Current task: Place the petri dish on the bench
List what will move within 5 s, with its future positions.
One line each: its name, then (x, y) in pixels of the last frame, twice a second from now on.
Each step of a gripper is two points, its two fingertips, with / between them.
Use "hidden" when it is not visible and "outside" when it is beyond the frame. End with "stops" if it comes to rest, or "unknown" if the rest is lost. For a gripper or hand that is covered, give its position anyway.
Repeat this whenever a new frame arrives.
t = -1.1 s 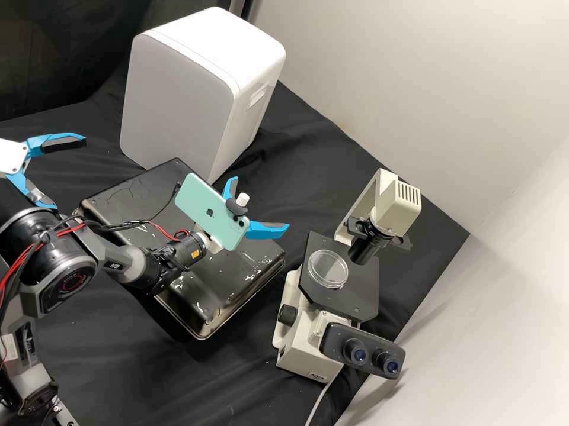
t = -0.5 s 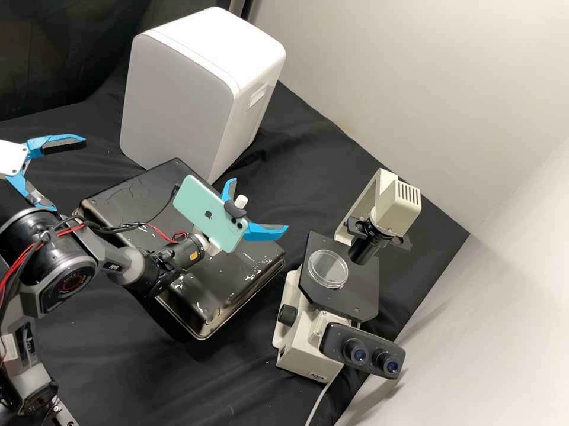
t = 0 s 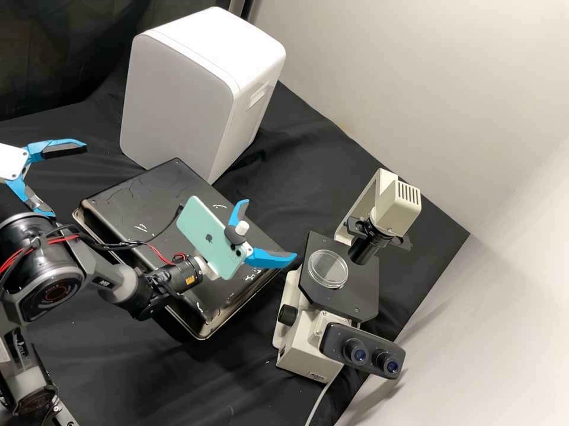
left gripper: (87, 146)/(55, 217) (88, 149)/(55, 218) (90, 152)/(58, 221) (90, 151)/(60, 221) (90, 154)/(60, 223) (91, 156)/(60, 226) stops
right gripper: (248, 201)/(297, 255) (272, 221)/(317, 282) (284, 230)/(327, 290) (296, 238)/(338, 298) (307, 240)/(348, 301) (313, 240)/(355, 301) (316, 239)/(358, 297) (319, 240)/(358, 295) (325, 244)/(356, 290) (327, 246)/(355, 286) (324, 244)/(351, 284)

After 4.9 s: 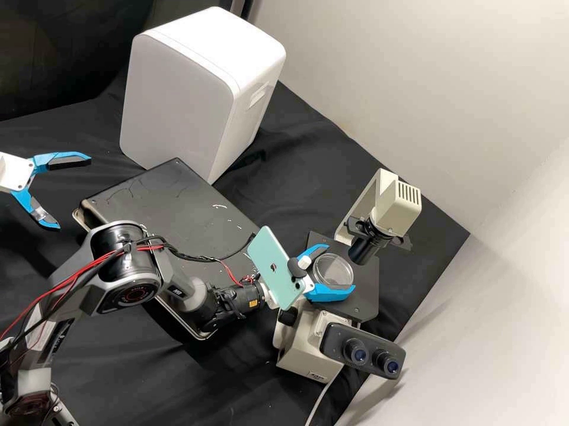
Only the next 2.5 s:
clear petri dish: (333, 272) (316, 265) (279, 252) (242, 239) (223, 235) (208, 233)
right gripper: (328, 246)/(355, 286) (311, 238)/(338, 278) (272, 226)/(302, 264) (234, 214)/(266, 250) (213, 212)/(246, 245) (196, 211)/(230, 241)

